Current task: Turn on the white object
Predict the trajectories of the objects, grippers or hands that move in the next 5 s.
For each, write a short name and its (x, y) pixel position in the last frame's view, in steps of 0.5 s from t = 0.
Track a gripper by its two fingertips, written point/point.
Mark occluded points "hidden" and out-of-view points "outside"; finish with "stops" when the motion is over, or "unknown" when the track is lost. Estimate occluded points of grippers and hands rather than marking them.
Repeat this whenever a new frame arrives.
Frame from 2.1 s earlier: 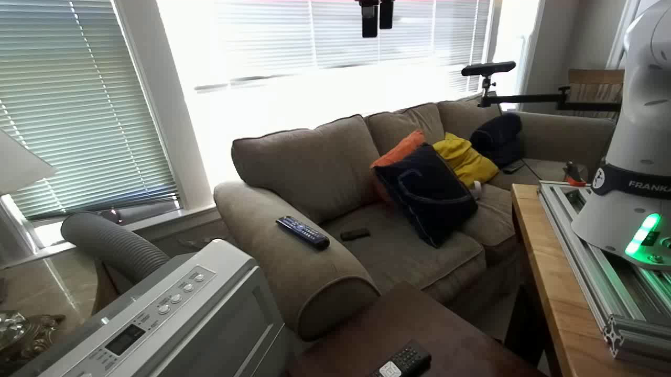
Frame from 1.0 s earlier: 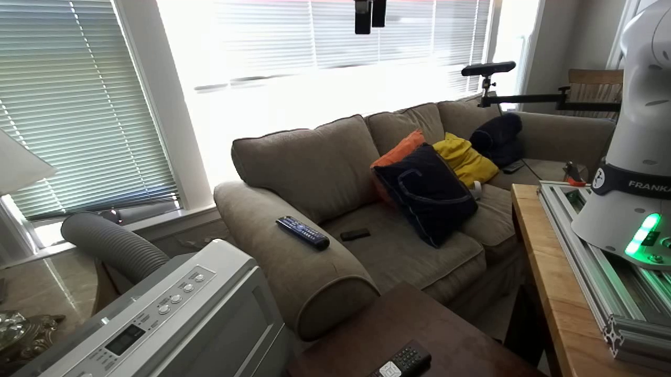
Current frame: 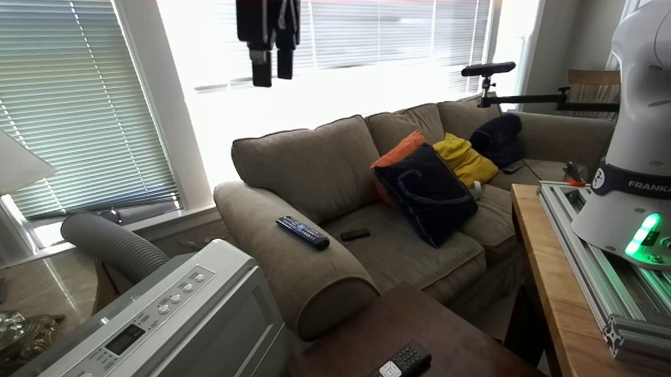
gripper: (284, 78)/(263, 85) (220, 124)/(207, 131) (130, 171)/(129, 171) (48, 227)/(47, 228) (13, 302)/(12, 302) (3, 356)/(2, 357) outside outside outside outside outside

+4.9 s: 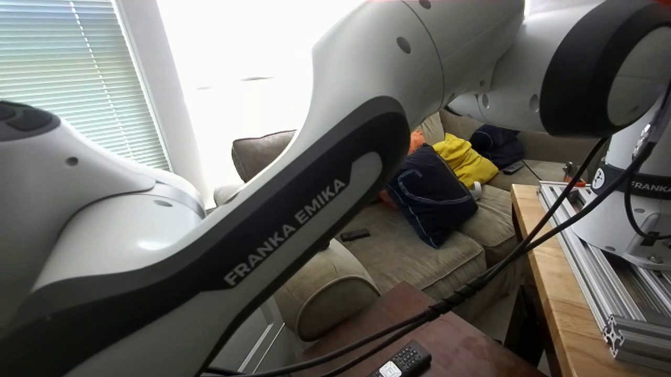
gripper: outside outside outside outside outside outside outside outside outside outside (39, 156)/(38, 156)

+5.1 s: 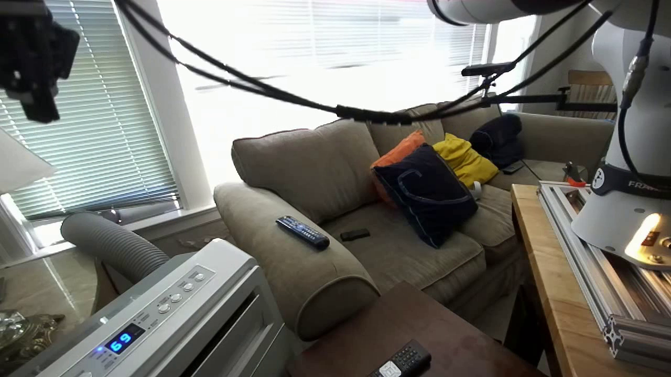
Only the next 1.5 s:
gripper: (51, 115)/(46, 117) outside outside outside

